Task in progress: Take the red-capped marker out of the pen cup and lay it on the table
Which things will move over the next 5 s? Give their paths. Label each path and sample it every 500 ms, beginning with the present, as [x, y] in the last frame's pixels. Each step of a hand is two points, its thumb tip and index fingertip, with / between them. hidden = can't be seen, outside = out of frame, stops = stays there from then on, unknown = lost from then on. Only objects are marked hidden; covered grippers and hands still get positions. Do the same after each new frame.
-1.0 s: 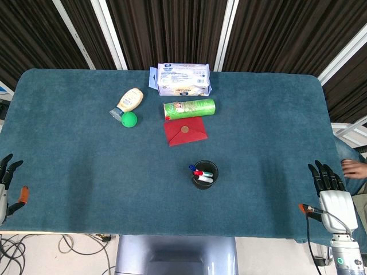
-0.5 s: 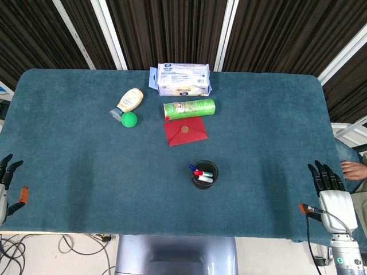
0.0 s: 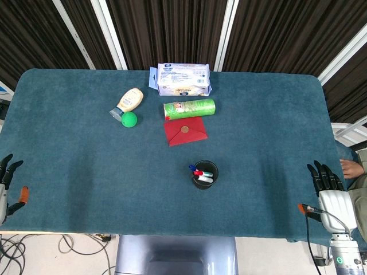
right robot hand: [299, 205]/[308, 164] [287, 205]/[296, 162] [259, 184]/[259, 156] [230, 175]/[226, 157] [207, 178]/[203, 165] [198, 178]/[195, 167] [197, 179]/[194, 168] [199, 178]/[196, 169] [199, 179]/[197, 170] [199, 178]/[200, 170] [204, 172]/[206, 164]

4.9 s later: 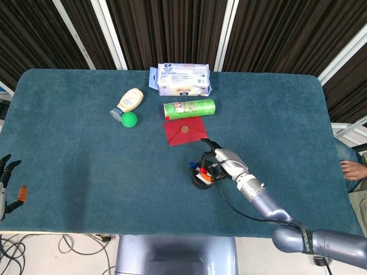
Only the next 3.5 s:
red-capped marker: [206, 173] [216, 162] [258, 153] [267, 162] [252, 171] [248, 172] stops
right robot hand: [201, 174]/[203, 166] [217, 162]/[219, 155] [258, 154]/[261, 147] [265, 162]/[267, 157] [252, 171]/[249, 139] [264, 174]/[262, 133] [285, 198]/[291, 157] [291, 203]/[300, 164]

